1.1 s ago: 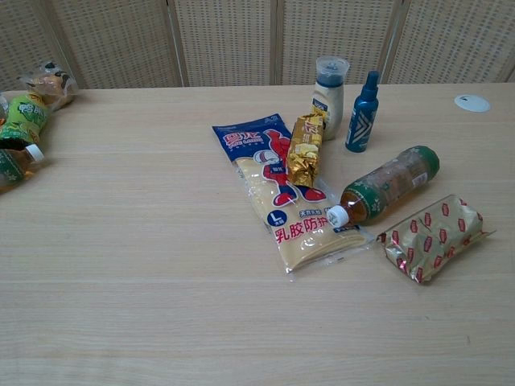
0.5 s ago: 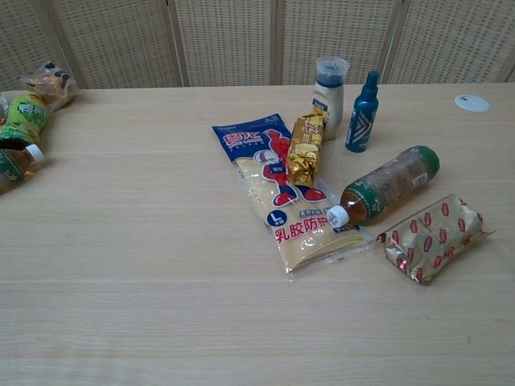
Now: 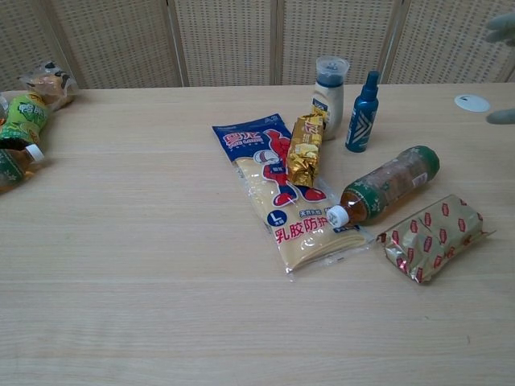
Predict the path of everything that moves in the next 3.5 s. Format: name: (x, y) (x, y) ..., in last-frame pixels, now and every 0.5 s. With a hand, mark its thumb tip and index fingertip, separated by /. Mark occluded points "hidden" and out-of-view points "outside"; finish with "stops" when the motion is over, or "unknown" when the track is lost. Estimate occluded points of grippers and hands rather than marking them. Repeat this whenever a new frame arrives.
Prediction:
blue spray bottle: (363, 116) (363, 116) (363, 116) (363, 116) (363, 116) (374, 111) (384, 69) (388, 30)
five-fingered robot hand: (488, 118)/(488, 25) (407, 109)/(413, 37) (380, 99)/(399, 41) (364, 115)/(390, 74) (353, 111)/(378, 79) (368, 103)/(390, 87) (377, 58)/(400, 42) (381, 14)/(405, 0)

